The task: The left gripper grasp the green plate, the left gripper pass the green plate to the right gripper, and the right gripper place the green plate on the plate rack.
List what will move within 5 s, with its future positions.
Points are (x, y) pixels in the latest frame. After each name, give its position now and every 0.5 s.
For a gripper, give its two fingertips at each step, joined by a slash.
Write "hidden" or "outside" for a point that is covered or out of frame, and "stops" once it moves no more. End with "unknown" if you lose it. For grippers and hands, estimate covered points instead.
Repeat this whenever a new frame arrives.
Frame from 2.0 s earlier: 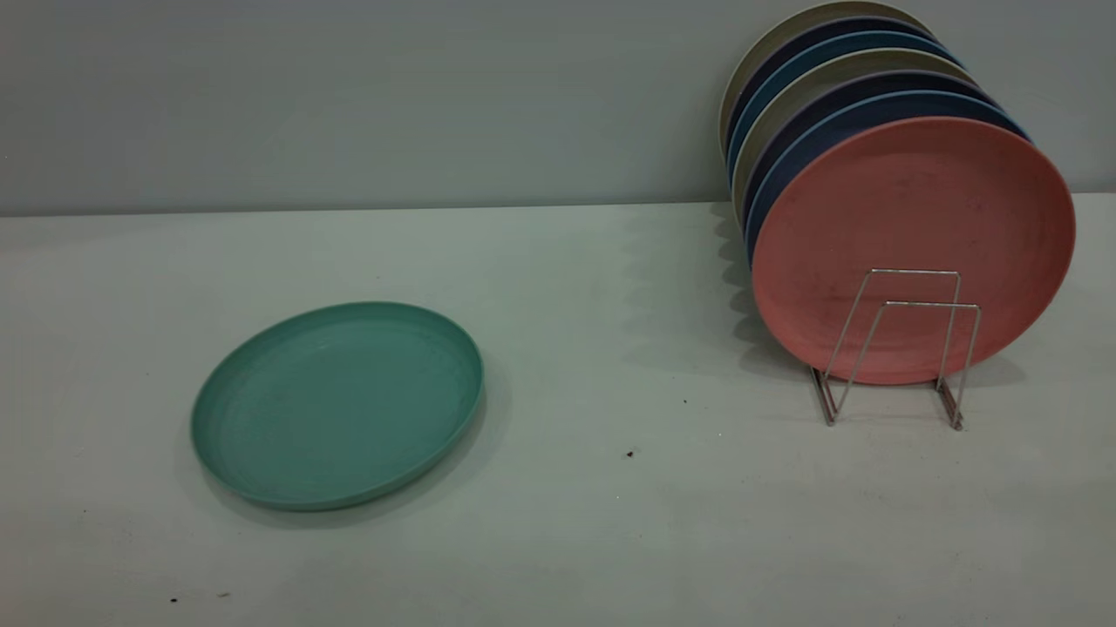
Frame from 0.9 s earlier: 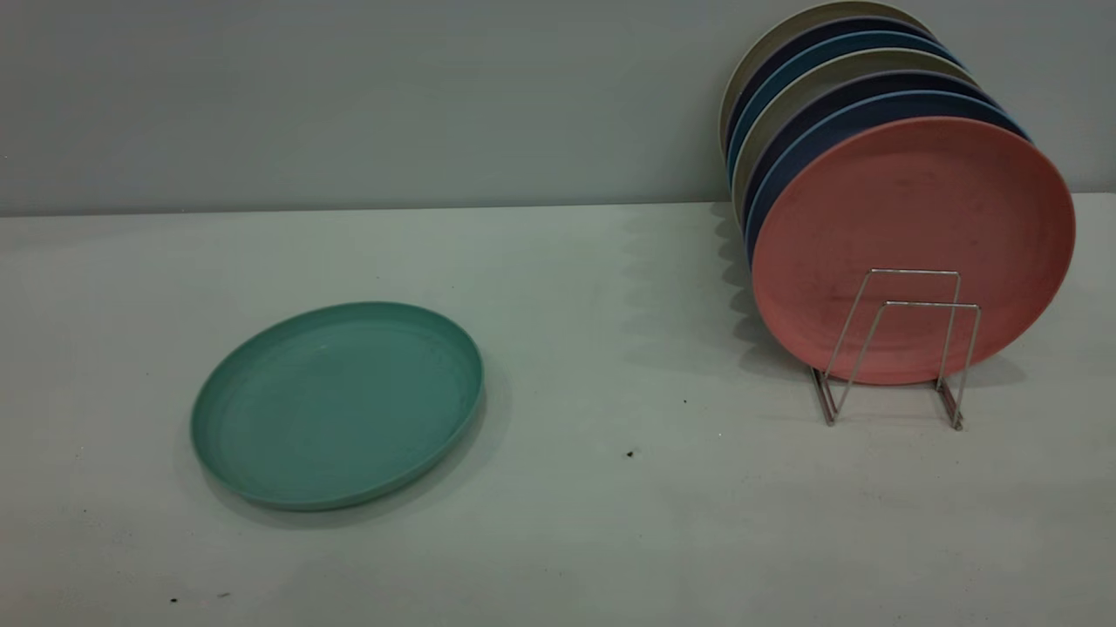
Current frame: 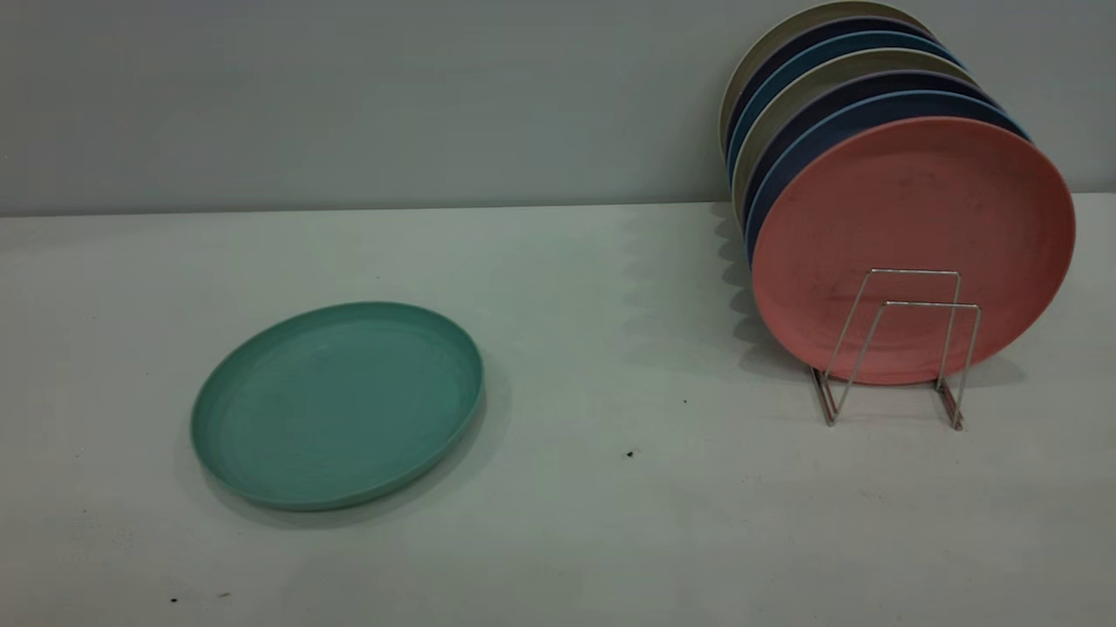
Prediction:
green plate: (338, 406) (338, 406) (338, 406) (338, 406) (338, 406) (338, 406) (344, 402) (350, 398) (356, 339) (401, 290) (543, 321)
robot's left gripper: outside outside outside (113, 390)/(186, 374) (118, 418)/(177, 383) (157, 465)/(207, 430) (217, 481)/(255, 444) (235, 472)/(236, 471) (223, 375)/(224, 374) (259, 317)/(260, 316) (397, 338)/(398, 337)
robot's right gripper: outside outside outside outside outside outside outside outside outside (997, 180)/(1043, 191) (867, 266)/(904, 280)

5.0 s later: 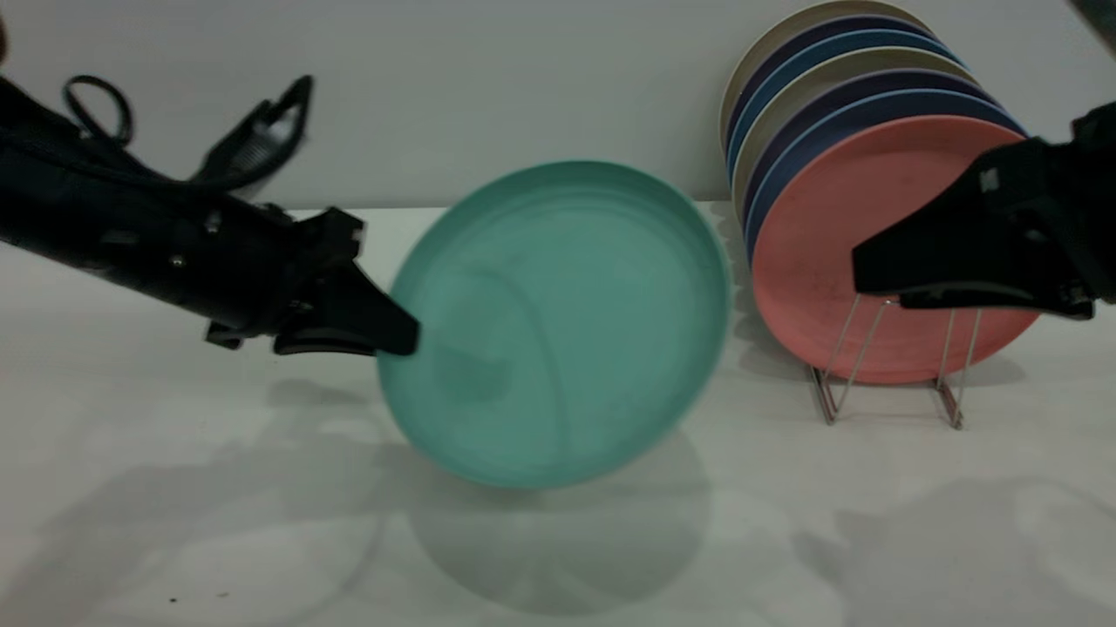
green plate: (555, 324) (686, 336) (746, 334) (766, 343) (778, 355) (800, 382) (943, 275) (1000, 175) (972, 144) (955, 129) (958, 139)
robot's left gripper: (408, 339)/(409, 338) (516, 348)/(518, 347) (562, 348)/(564, 347) (573, 346)/(580, 341) (497, 417)/(543, 387) (238, 436)/(292, 422) (110, 398)/(179, 403) (112, 395)/(181, 399) (116, 390)/(185, 395) stops
robot's right gripper: (862, 271)/(899, 285) (848, 279)/(883, 293) (861, 287)/(888, 297) (884, 298)/(890, 300) (894, 306)/(900, 308) (896, 305)/(901, 303) (1001, 153)/(1003, 148) (1028, 43)/(1026, 35) (999, 15)/(997, 6) outside (965, 14)/(963, 6)

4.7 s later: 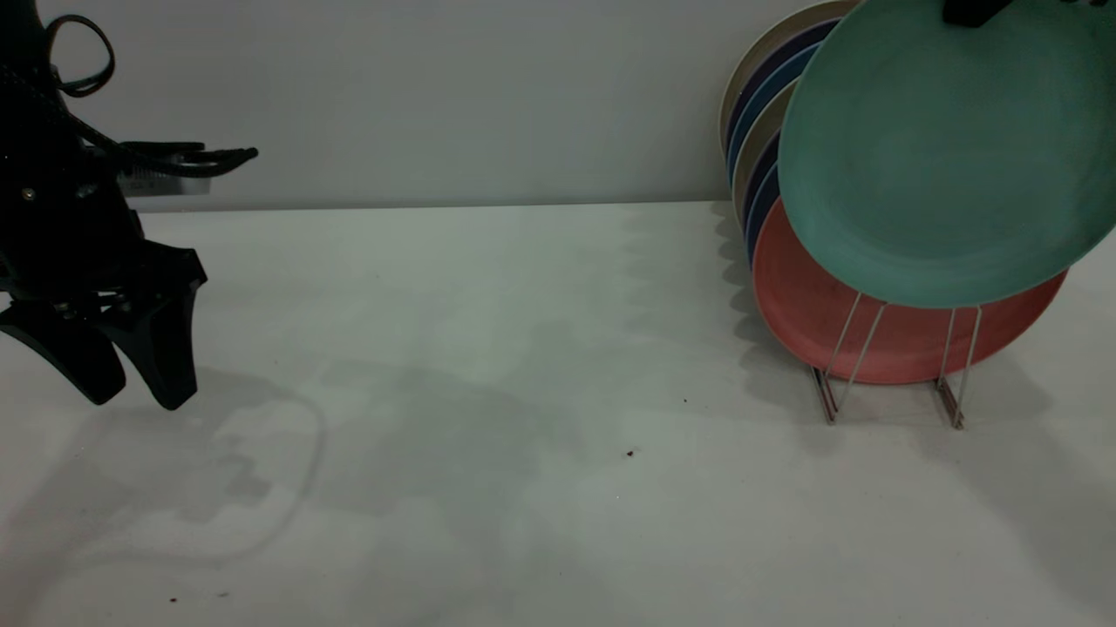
green plate: (954, 141) (960, 138) (962, 137) (953, 149) (945, 170) (941, 204) (934, 259) (931, 280) stops
robot's left gripper: (119, 386)/(188, 391) (122, 383)/(190, 388) (124, 380)/(192, 385) (124, 379)/(193, 384) (124, 380)/(193, 385) (124, 380)/(193, 385) (124, 380)/(194, 384) (64, 374)/(140, 384) outside/(12, 205) outside outside
robot's right gripper: (963, 15)/(962, 8) (965, 13)/(964, 5) (968, 16)/(966, 8) (957, 24)/(955, 17) (944, 60)/(942, 52) (951, 81)/(946, 55) (959, 120)/(955, 94) (922, 143)/(944, 136) (1113, 99)/outside outside outside

